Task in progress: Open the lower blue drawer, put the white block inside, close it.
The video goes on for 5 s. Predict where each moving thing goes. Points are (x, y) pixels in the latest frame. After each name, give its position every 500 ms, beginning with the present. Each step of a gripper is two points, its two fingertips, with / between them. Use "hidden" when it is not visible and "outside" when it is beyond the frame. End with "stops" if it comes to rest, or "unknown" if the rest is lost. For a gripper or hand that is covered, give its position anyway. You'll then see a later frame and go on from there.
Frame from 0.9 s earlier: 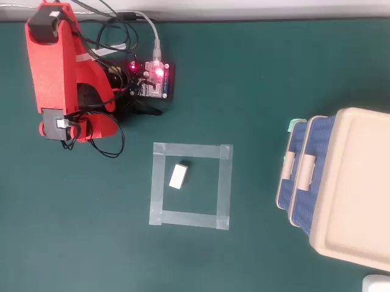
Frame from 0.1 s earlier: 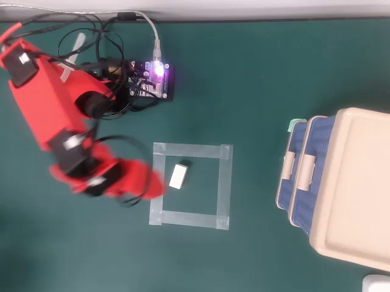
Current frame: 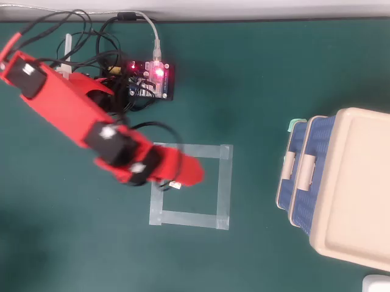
white block: (179, 176) (179, 176) (179, 176) (179, 176) (179, 176) (179, 176) (179, 176) (179, 176) (171, 176) (198, 169) (252, 158)
blue drawer with beige handle: (325, 175) (325, 175) (322, 174) (309, 171) (297, 168) (280, 164) (268, 160) stops
gripper: (172, 179)/(189, 180) (227, 161)/(234, 158) (271, 173)/(277, 170) (295, 163)/(300, 160) (292, 158)/(294, 158) (229, 146)/(230, 146) (187, 157)/(198, 161) (170, 171)/(186, 177) (177, 175)/(191, 180) (166, 184)/(171, 186) (249, 156)/(255, 157)

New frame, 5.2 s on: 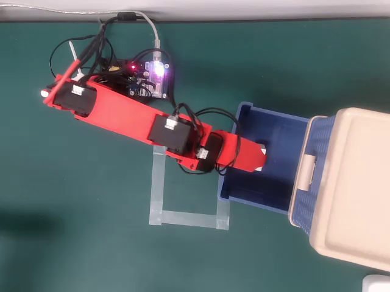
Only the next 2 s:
blue drawer with beige handle: (268, 160) (268, 160) (325, 175) stops
gripper: (246, 156)/(256, 157) (172, 144)/(192, 145) (263, 162)/(283, 162) (209, 173)/(229, 177) (88, 164)/(106, 161)

